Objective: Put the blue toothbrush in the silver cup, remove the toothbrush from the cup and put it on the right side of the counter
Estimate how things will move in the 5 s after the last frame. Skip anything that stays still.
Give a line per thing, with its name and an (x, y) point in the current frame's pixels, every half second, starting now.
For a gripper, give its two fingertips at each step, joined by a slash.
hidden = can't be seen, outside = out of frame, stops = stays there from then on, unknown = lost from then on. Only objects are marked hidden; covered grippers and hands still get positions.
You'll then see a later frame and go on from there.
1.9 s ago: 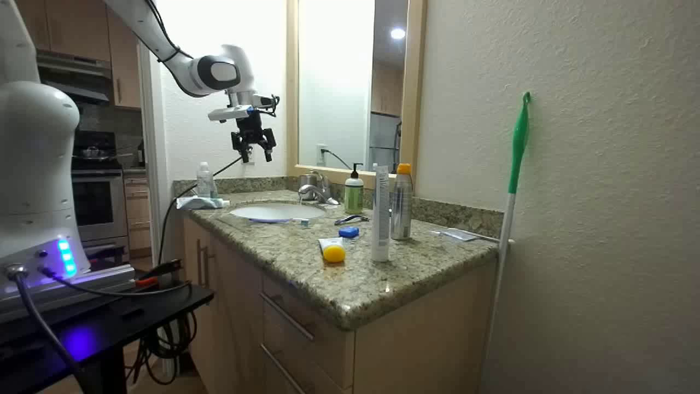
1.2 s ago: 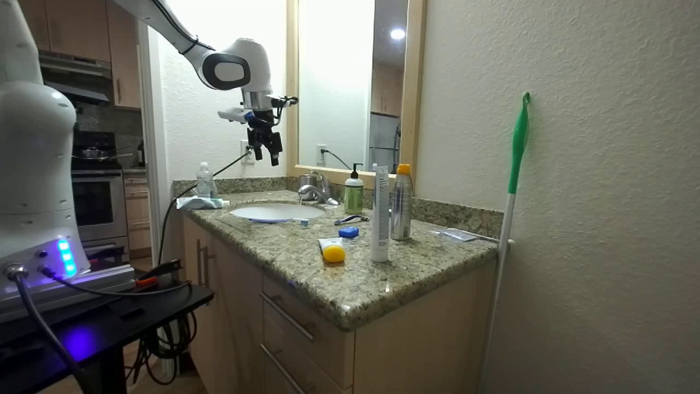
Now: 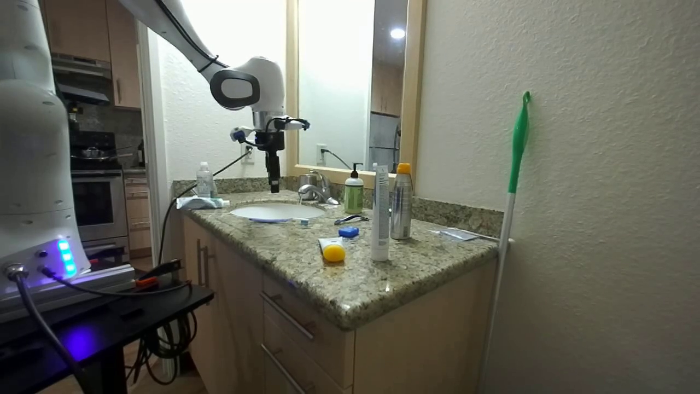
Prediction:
blue toothbrush: (279, 221) (279, 221) (279, 221) (279, 221) (279, 221) (279, 221) (279, 221) (279, 221) (278, 221) (278, 219) (288, 198)
gripper: (276, 193)/(273, 186) (276, 207)/(279, 199) (281, 219)/(286, 212) (285, 220)/(290, 213) (287, 222)/(292, 215) (290, 221)/(294, 215) (291, 222)/(295, 215) (290, 225)/(295, 219) (293, 227)/(295, 223) (296, 225)/(296, 224) (308, 193)/(308, 193)

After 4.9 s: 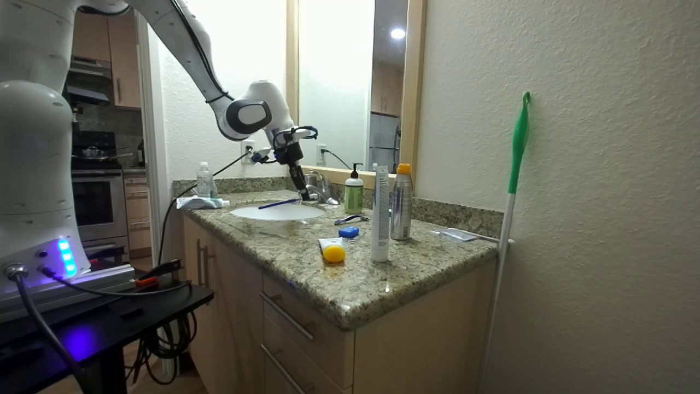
blue toothbrush: (288, 201) (294, 178) (300, 155) (306, 133) (305, 117) (306, 98) (302, 92) (302, 112) (298, 135) (303, 142) (308, 151)
gripper: (307, 199)/(307, 199) (313, 164)/(312, 164) (318, 153)/(317, 153) (314, 121)/(313, 121) (311, 114)/(311, 114) (312, 78)/(311, 79) (305, 77)/(304, 78) (309, 102)/(308, 102) (302, 129)/(301, 129) (310, 131)/(309, 131) (314, 141)/(313, 141)

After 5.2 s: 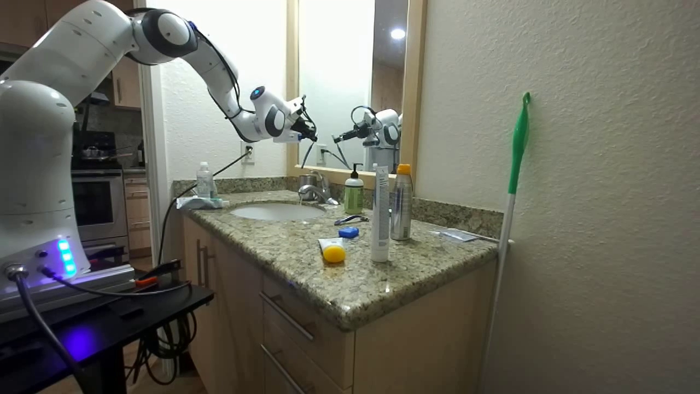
blue toothbrush: (308, 152) (309, 156) (311, 159) (312, 167) (311, 172) (310, 178) stops
gripper: (314, 140)/(314, 140) (315, 144)/(314, 144) (316, 147)/(315, 147) (317, 156)/(316, 156) (316, 157)/(315, 157) (323, 159)/(313, 160) (292, 137)/(277, 138) (274, 112)/(258, 114) (272, 112)/(257, 115) (290, 137)/(276, 139) (301, 162)/(287, 164)

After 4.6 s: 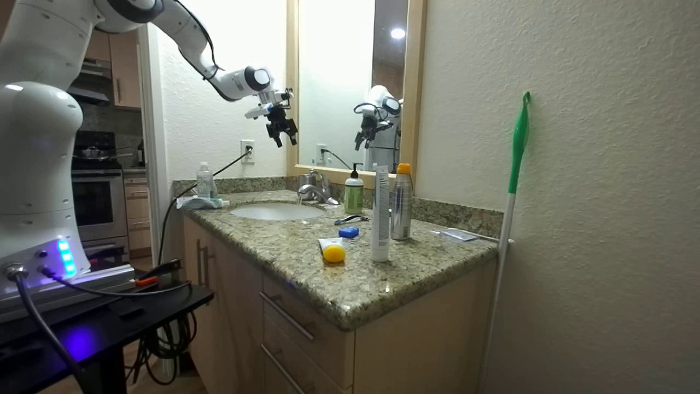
blue toothbrush: (310, 183) (310, 183) (310, 183) (310, 183) (310, 183) (310, 183) (310, 183) (310, 183) (310, 181) (304, 161) (284, 124)
gripper: (294, 145)/(281, 147) (302, 161)/(288, 164) (309, 164)/(295, 166) (312, 164)/(299, 166) (316, 165)/(302, 167) (318, 166)/(304, 169) (318, 169)/(306, 171) (316, 171)/(311, 171) (314, 169)/(313, 169) (310, 151)/(309, 151) (289, 114)/(288, 114)

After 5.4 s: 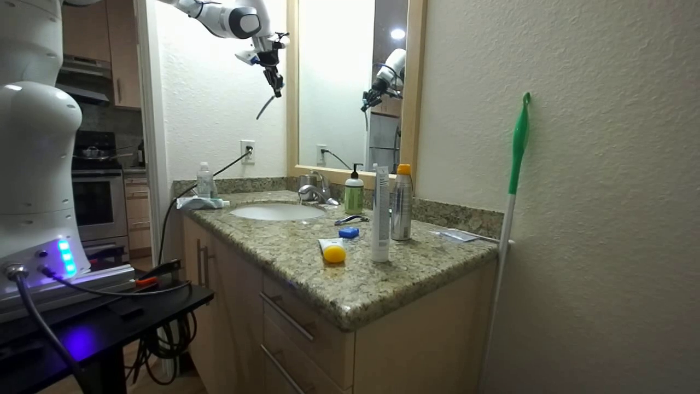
blue toothbrush: (268, 103) (273, 107) (279, 142) (297, 161) (305, 184) (302, 193) (303, 198) (303, 206) (310, 215) stops
gripper: (279, 97)/(279, 97) (286, 105)/(286, 105) (293, 144)/(294, 144) (307, 159)/(307, 159) (316, 186)/(317, 185) (315, 195)/(316, 195) (316, 200)/(316, 201) (316, 203)/(317, 203) (322, 222)/(323, 223) (323, 221)/(325, 221) (312, 201)/(313, 204)

